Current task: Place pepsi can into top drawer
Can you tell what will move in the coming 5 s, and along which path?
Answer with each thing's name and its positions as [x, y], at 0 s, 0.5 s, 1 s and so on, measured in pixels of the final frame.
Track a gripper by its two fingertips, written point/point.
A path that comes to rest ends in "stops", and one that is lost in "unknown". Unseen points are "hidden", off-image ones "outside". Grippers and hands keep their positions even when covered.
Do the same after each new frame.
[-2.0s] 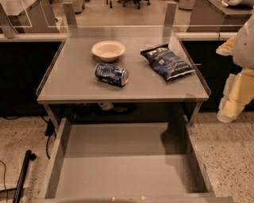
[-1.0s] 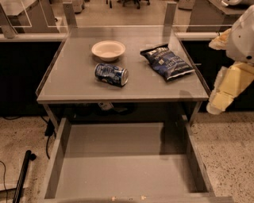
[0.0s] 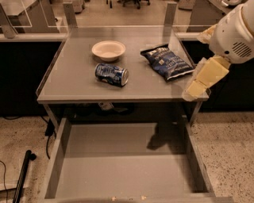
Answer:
blue pepsi can: [112, 75] [112, 75] [112, 75] [112, 75] [112, 75] [112, 75] [112, 75] [111, 75] [108, 75] [104, 78] [105, 75]
robot gripper with yellow fingers: [187, 98]/[198, 38] [173, 95]/[184, 38] [150, 92]/[160, 40] [134, 92]/[143, 43] [128, 93]/[137, 44] [117, 94]/[125, 50] [109, 96]/[116, 54] [106, 98]/[113, 60] [106, 99]/[112, 66] [105, 94]/[111, 69] [108, 89]/[113, 66]

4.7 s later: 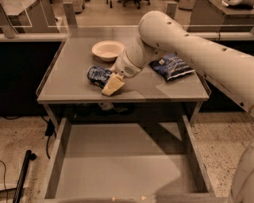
blue pepsi can: [103, 79] [106, 73] [109, 67] [114, 63] [124, 64] [133, 68] [136, 77] [136, 89] [134, 108] [134, 125] [133, 135]
robot gripper with yellow fingers: [105, 93]/[110, 71] [110, 87]/[114, 64] [114, 81]/[118, 58] [120, 78]/[123, 53] [131, 82]/[134, 53] [139, 88]/[142, 57] [141, 97]/[145, 65] [139, 109]/[144, 79] [137, 127]/[142, 98] [136, 143]/[141, 117] [135, 152]/[140, 127]

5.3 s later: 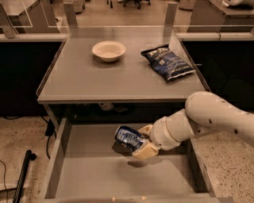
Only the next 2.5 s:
blue pepsi can: [132, 140] [132, 144] [132, 149] [132, 149] [132, 150] [131, 152]
robot gripper with yellow fingers: [135, 155]/[139, 131] [135, 159]/[139, 136] [135, 163]/[140, 140] [135, 163]/[140, 141] [134, 165]/[139, 141] [134, 168]/[139, 142]

